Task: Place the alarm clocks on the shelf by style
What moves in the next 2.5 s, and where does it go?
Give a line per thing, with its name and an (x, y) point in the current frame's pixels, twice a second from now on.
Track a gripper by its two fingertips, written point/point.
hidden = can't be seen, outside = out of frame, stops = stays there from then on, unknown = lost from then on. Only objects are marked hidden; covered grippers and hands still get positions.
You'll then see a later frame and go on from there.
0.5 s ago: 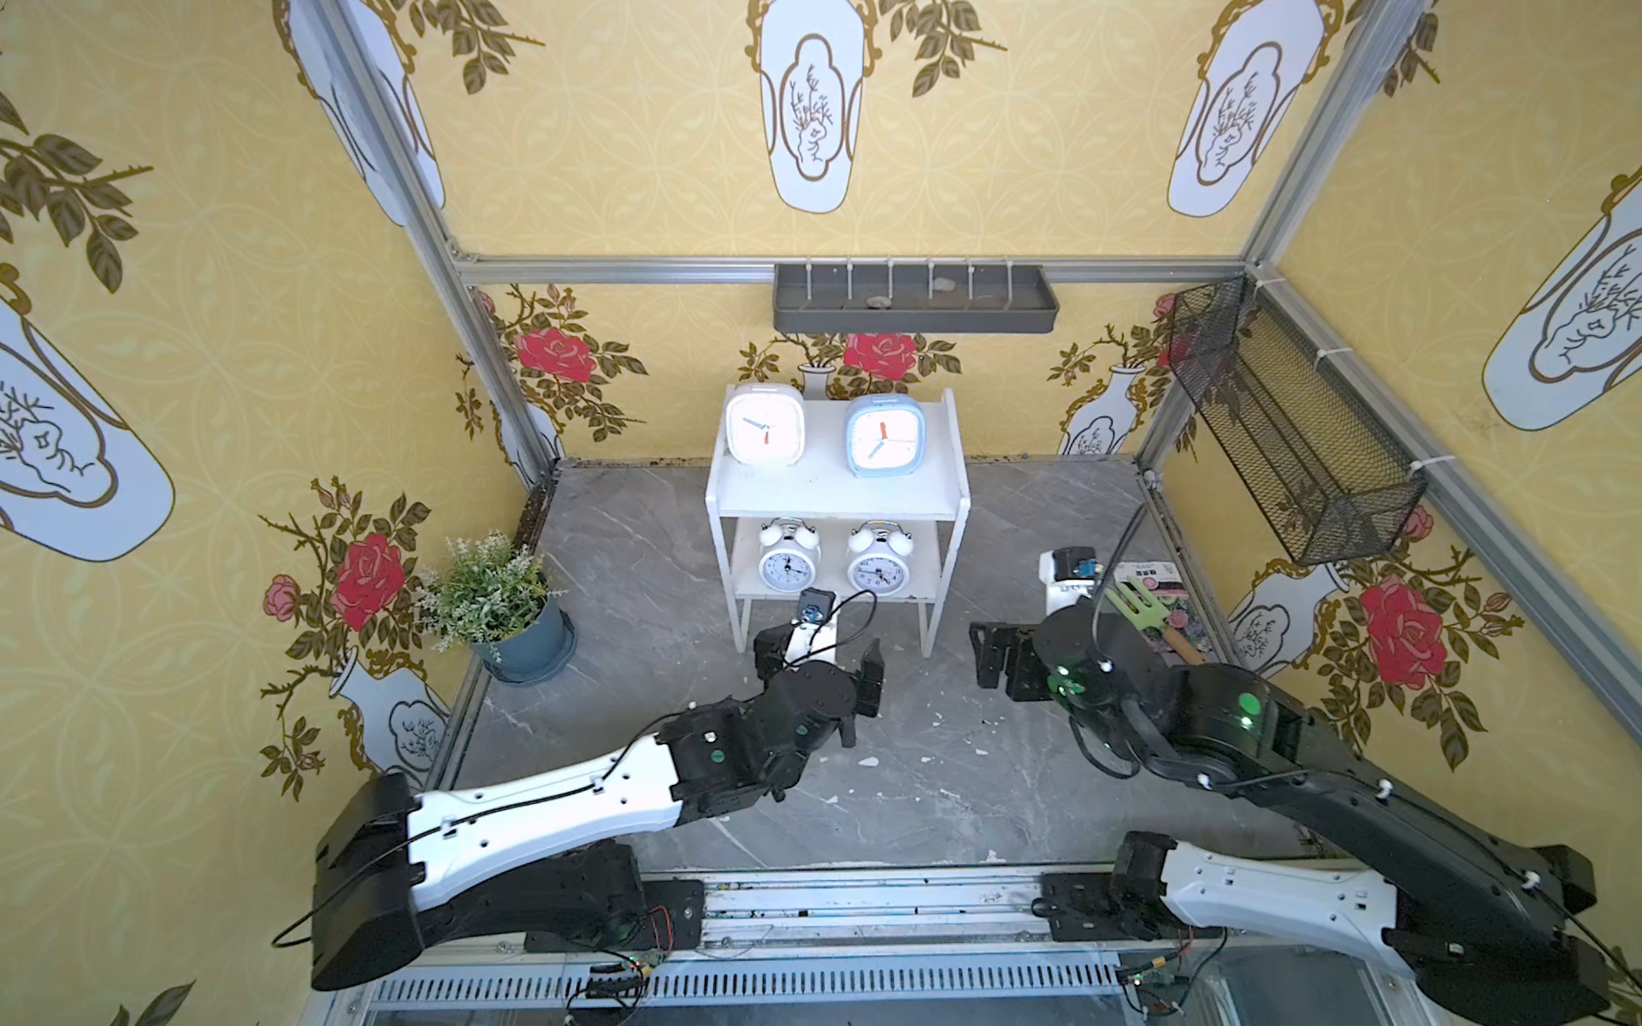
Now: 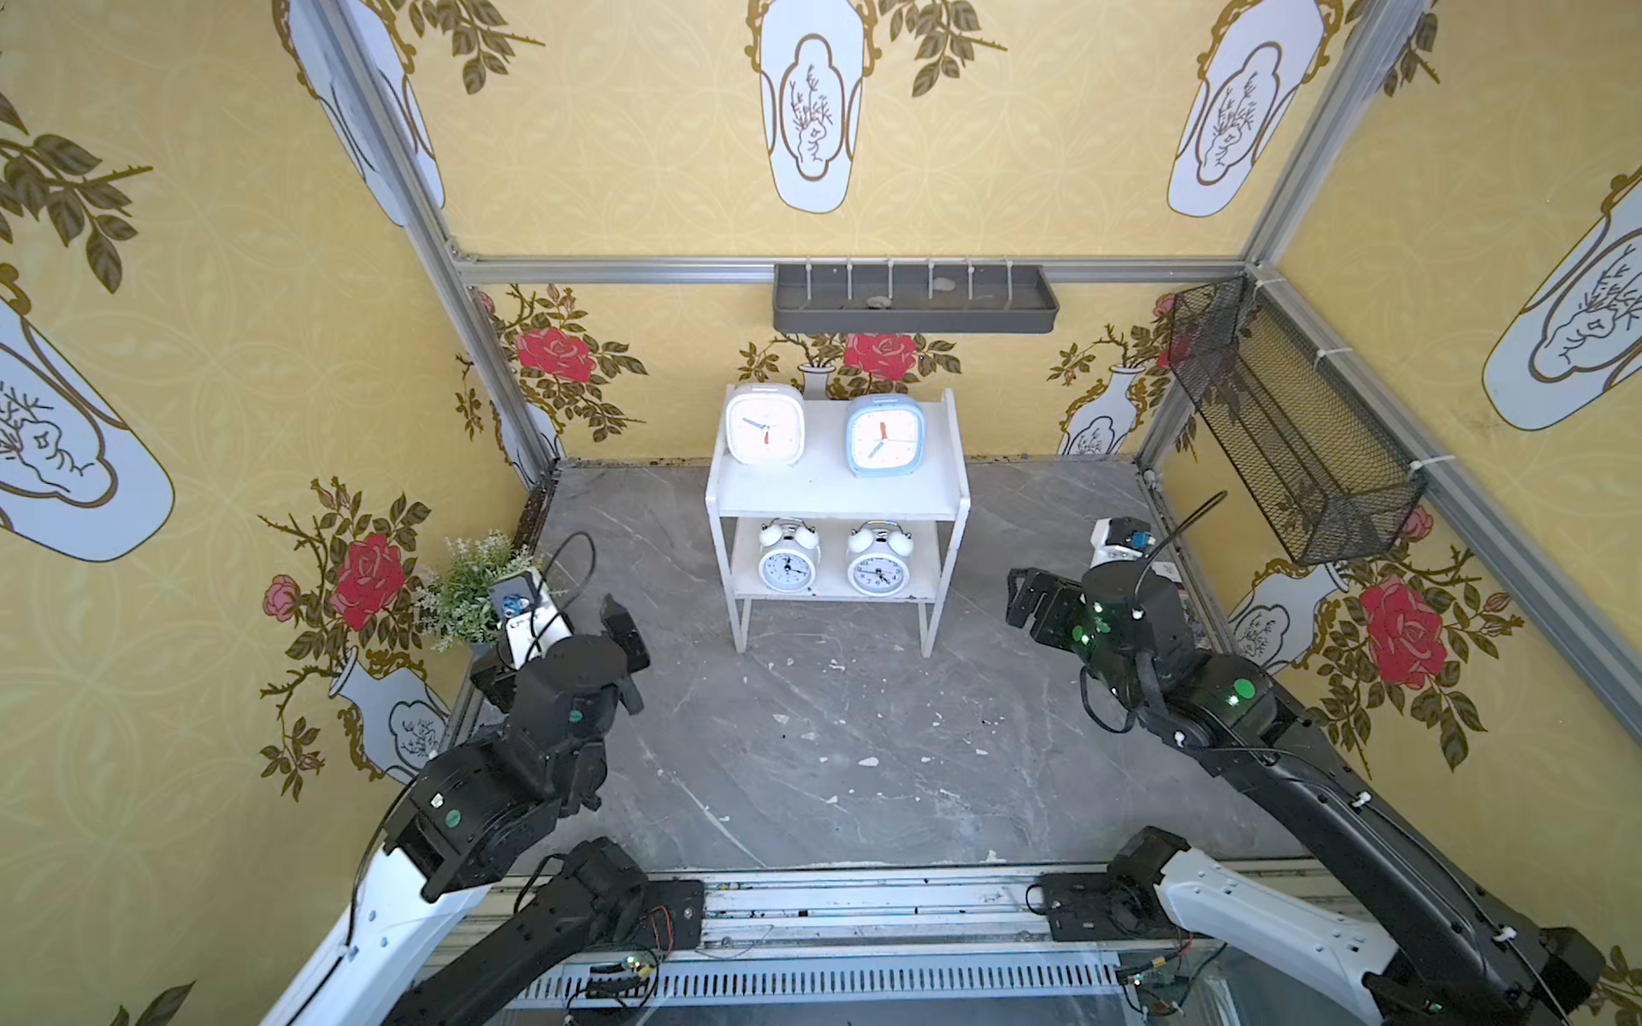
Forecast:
robot's left gripper: (521, 632)/(612, 599) (532, 613)/(605, 585) (560, 609)/(631, 592) (579, 636)/(647, 626) stops
robot's right gripper: (1013, 574)/(1081, 594) (1078, 582)/(1146, 612) (1122, 643)/(1184, 677) (1101, 622)/(1161, 645) stops

